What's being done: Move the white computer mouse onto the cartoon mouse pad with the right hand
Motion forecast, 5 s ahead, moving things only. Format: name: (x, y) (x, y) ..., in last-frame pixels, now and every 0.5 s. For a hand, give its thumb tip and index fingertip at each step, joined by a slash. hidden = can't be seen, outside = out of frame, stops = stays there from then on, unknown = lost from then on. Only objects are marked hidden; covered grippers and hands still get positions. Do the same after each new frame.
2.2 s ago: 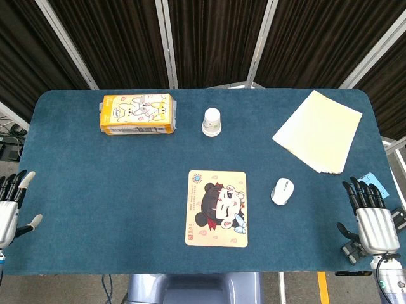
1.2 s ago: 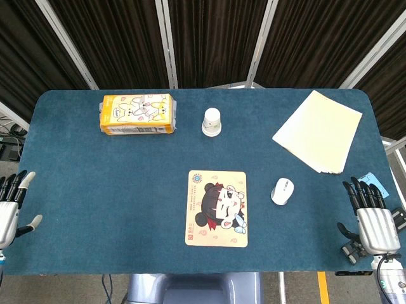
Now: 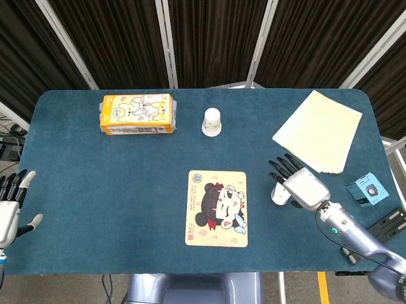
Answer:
right robot hand: (292, 203)/(269, 174) (283, 199)/(262, 178) (285, 194)/(265, 175) (288, 188)/(268, 166) (292, 181)/(270, 153) (299, 184)/(276, 159) (300, 193)/(278, 168) (298, 198)/(278, 175) (297, 200)/(276, 178) (295, 202)/(276, 181) (292, 203)/(274, 183)

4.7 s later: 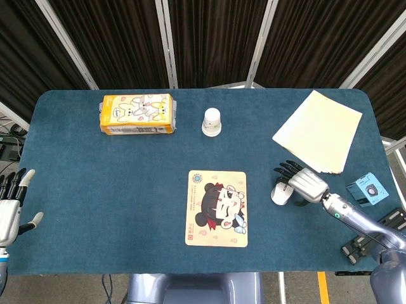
white computer mouse: (282, 191) (282, 191) (284, 194) (285, 181) (284, 172) (271, 176) (248, 189) (227, 192) (222, 187) (224, 193) (225, 206)
right robot hand: (294, 203)/(276, 182) (290, 203)/(272, 184) (287, 205)/(275, 184) (290, 191)/(279, 172) (290, 183)/(279, 165) (278, 185)/(265, 168) (257, 197)/(240, 184) (236, 200)/(217, 188) (231, 195)/(210, 182) (232, 201)/(211, 187) (230, 215)/(209, 200)

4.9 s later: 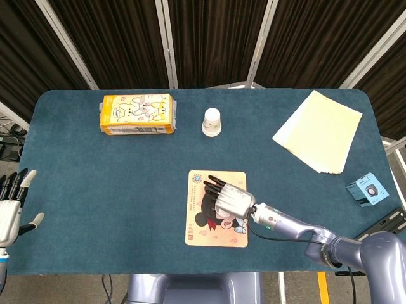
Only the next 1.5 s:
right robot hand: (231, 214)/(210, 198) (227, 218)/(206, 205) (226, 218)/(206, 205) (239, 204)/(219, 189)

